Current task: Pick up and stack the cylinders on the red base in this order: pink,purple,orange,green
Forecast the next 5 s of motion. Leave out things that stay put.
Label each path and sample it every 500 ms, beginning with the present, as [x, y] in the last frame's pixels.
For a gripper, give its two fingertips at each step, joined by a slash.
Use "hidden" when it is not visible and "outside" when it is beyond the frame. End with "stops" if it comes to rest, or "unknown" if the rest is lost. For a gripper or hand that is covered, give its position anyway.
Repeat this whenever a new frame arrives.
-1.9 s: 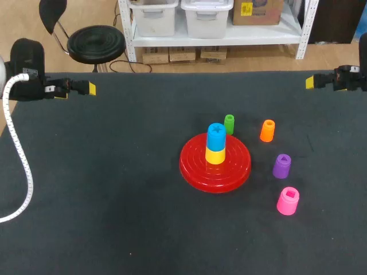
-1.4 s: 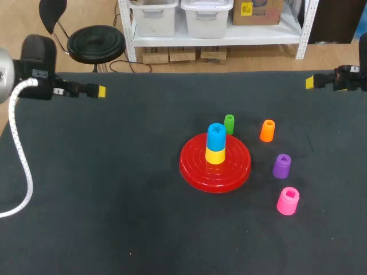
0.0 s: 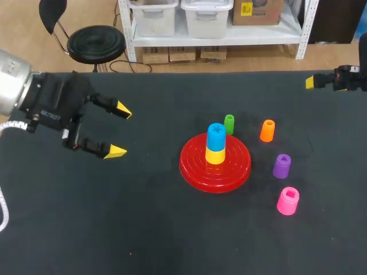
robot's left gripper: [129, 117]/[124, 151] [141, 133]/[134, 164] [143, 128]/[138, 158] [145, 126]/[141, 155] [145, 122]/[141, 152] stops
robot's right gripper: [309, 85]/[334, 87] [309, 85]/[334, 87] [309, 85]/[334, 87] [309, 85]/[334, 87] [309, 85]/[334, 87] [308, 84]/[333, 81] [304, 108]/[335, 99] [299, 114]/[332, 102] [292, 151]/[326, 138] [279, 181]/[312, 167] [278, 189]/[312, 176]

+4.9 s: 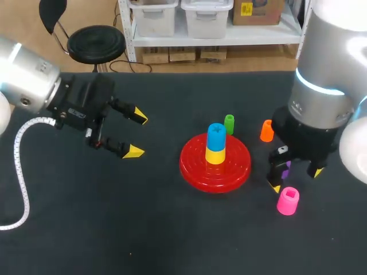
pink cylinder: [288, 201] [288, 201] [288, 201] [288, 201] [288, 201] [291, 200] [292, 188] [294, 143] [264, 115] [240, 113] [227, 115]
robot's right gripper: [277, 189]/[311, 175] [277, 196]/[311, 184] [276, 201]/[309, 189] [273, 201]/[306, 188] [274, 200]/[308, 189] [286, 198]/[301, 194] [287, 190]/[302, 185] [293, 141]/[308, 132] [261, 115]/[273, 104] [236, 115]/[246, 104] [223, 115]/[233, 105]

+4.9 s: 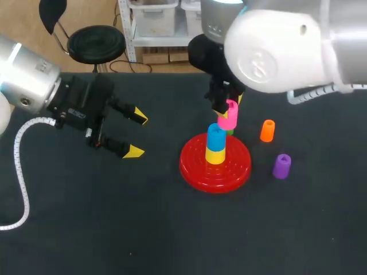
pink cylinder: [228, 115] [222, 116] [219, 117] [218, 119] [217, 122] stops
robot's right gripper: [225, 115]/[234, 105] [219, 117]/[228, 107] [215, 116]/[224, 107] [216, 119]/[225, 109] [214, 122]/[223, 112] [213, 125]/[221, 115] [212, 124]/[222, 112] [220, 108]/[247, 86] [263, 124]/[296, 107] [266, 143]/[298, 130] [270, 156]/[301, 144]

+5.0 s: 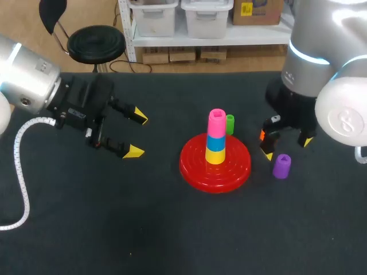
purple cylinder: [282, 166] [282, 166] [281, 166] [281, 166] [281, 165] [282, 159] [289, 135] [279, 107] [245, 100] [230, 101] [221, 105]
robot's right gripper: [270, 156]/[301, 144] [268, 163]/[299, 152] [269, 168]/[301, 158] [273, 169]/[294, 162] [278, 169]/[289, 165] [278, 162]/[290, 158] [288, 136]/[301, 132] [280, 106]/[291, 99] [244, 101]/[254, 93] [230, 102]/[238, 93] [221, 106]/[229, 97]

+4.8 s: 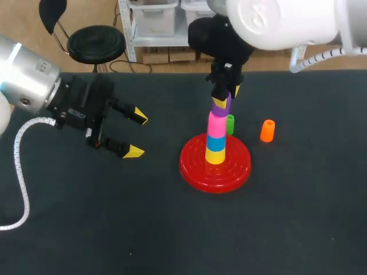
robot's right gripper: [223, 105]/[231, 97] [221, 108]/[228, 99] [219, 109]/[226, 100] [219, 110]/[226, 102] [216, 108]/[225, 98] [231, 95]/[257, 74] [262, 100]/[291, 83] [268, 113]/[294, 97] [265, 122]/[288, 106] [263, 127]/[285, 110] [261, 133]/[282, 115]

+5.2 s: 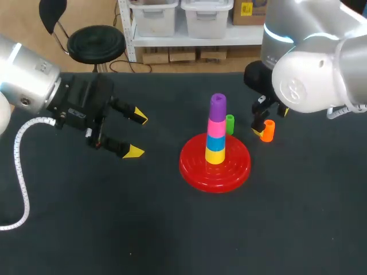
orange cylinder: [267, 131] [267, 131] [267, 131] [267, 131] [267, 131] [267, 131] [268, 131] [267, 129] [275, 110] [283, 79] [282, 59]
robot's right gripper: [260, 134]/[281, 115] [260, 133]/[281, 115] [260, 132]/[281, 115] [260, 132]/[281, 115] [260, 132]/[281, 115] [259, 133]/[281, 115] [268, 128]/[275, 122] [268, 128]/[274, 123] [274, 110]/[281, 105] [290, 73]/[298, 68] [284, 45]/[293, 39]

